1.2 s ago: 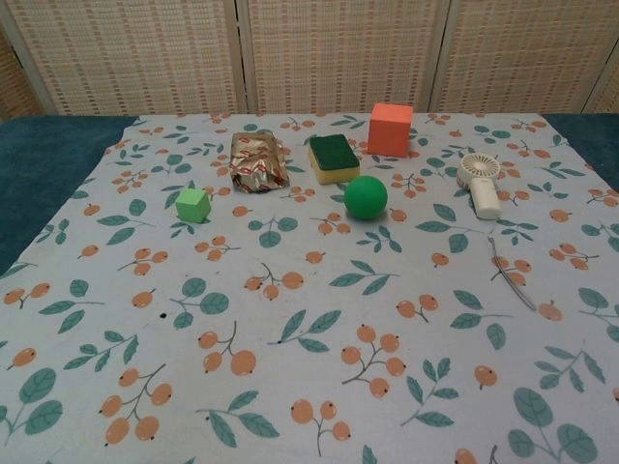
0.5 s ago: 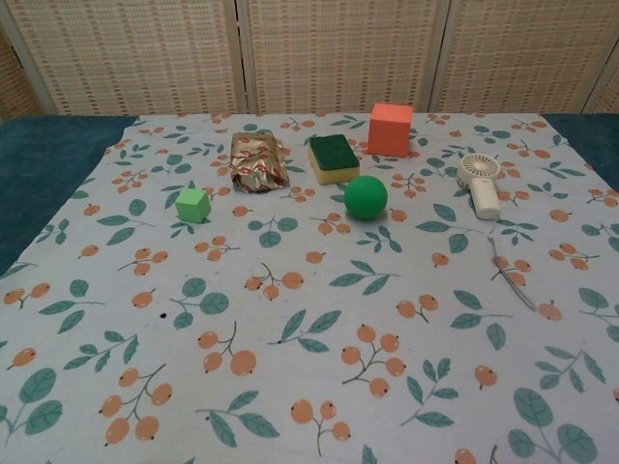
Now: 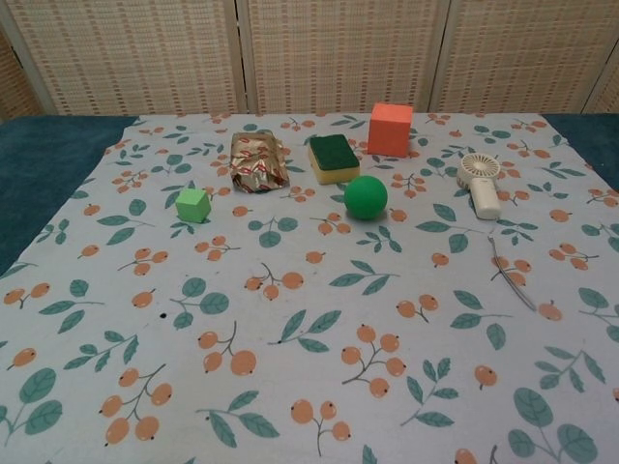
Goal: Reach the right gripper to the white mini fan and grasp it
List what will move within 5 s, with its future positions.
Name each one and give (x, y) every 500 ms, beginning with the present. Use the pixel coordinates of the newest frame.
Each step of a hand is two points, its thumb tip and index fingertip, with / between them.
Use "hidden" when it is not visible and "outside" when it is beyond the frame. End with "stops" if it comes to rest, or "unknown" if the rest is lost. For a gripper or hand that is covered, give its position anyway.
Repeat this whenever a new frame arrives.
right robot hand: outside (601, 170)/(566, 160) (572, 183)/(534, 173) (560, 185)/(526, 172) (538, 193)/(506, 180) (523, 192)/(492, 178) (519, 191)/(491, 178) (517, 193)/(488, 179) (513, 194)/(484, 180) stops

